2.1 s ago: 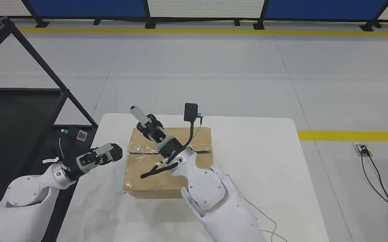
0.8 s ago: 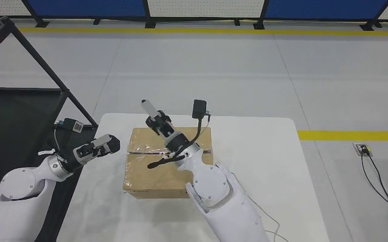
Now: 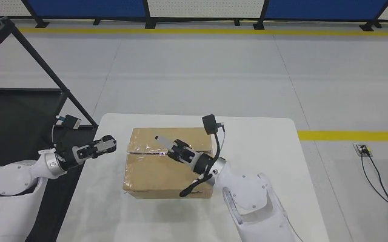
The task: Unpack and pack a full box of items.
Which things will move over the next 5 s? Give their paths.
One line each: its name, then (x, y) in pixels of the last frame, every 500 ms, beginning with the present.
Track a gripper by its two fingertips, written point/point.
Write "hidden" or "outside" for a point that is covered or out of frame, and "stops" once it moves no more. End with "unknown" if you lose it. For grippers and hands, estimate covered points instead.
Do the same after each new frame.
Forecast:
robot's left gripper: (114, 141)/(113, 142) (99, 127)/(120, 148) (98, 131)/(122, 156) (93, 124)/(120, 149) (92, 124)/(120, 149) (91, 125)/(119, 149) (102, 131)/(127, 160) (110, 132)/(136, 160) (114, 131)/(141, 159) (102, 126)/(132, 151) (106, 129)/(135, 155)
robot's right gripper: (156, 139)/(171, 147) (149, 126)/(165, 137) (163, 125)/(176, 140) (199, 129)/(203, 148) (199, 128)/(203, 148) (178, 130)/(186, 149) (162, 129)/(171, 148) (160, 129)/(168, 148) stops

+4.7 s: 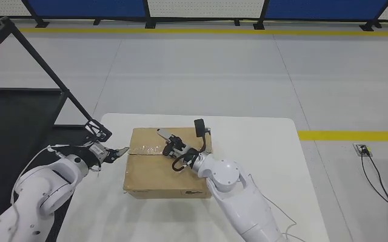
robot's left gripper: (99, 126)/(130, 150) (107, 126)/(138, 149) (119, 128)/(146, 153) (103, 124)/(132, 145) (86, 124)/(118, 139) (84, 126)/(116, 140) (81, 127)/(113, 140) (79, 128)/(110, 141) (87, 125)/(117, 141) (89, 122)/(119, 140) (92, 121)/(121, 139)
robot's right gripper: (159, 129)/(167, 148) (156, 131)/(164, 150) (152, 131)/(160, 149) (151, 127)/(160, 146) (146, 129)/(158, 149) (128, 130)/(142, 150) (115, 132)/(133, 152) (113, 131)/(131, 151) (123, 132)/(140, 152) (136, 132)/(151, 152) (150, 130)/(161, 151)

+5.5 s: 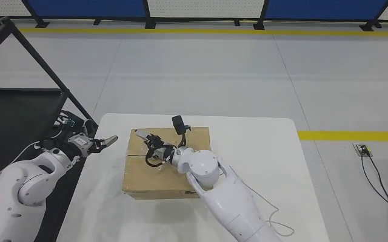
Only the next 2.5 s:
robot's right gripper: (136, 130)/(151, 151) (141, 132)/(155, 152) (159, 132)/(172, 153) (192, 131)/(198, 153) (218, 130)/(215, 152) (218, 128)/(214, 149)

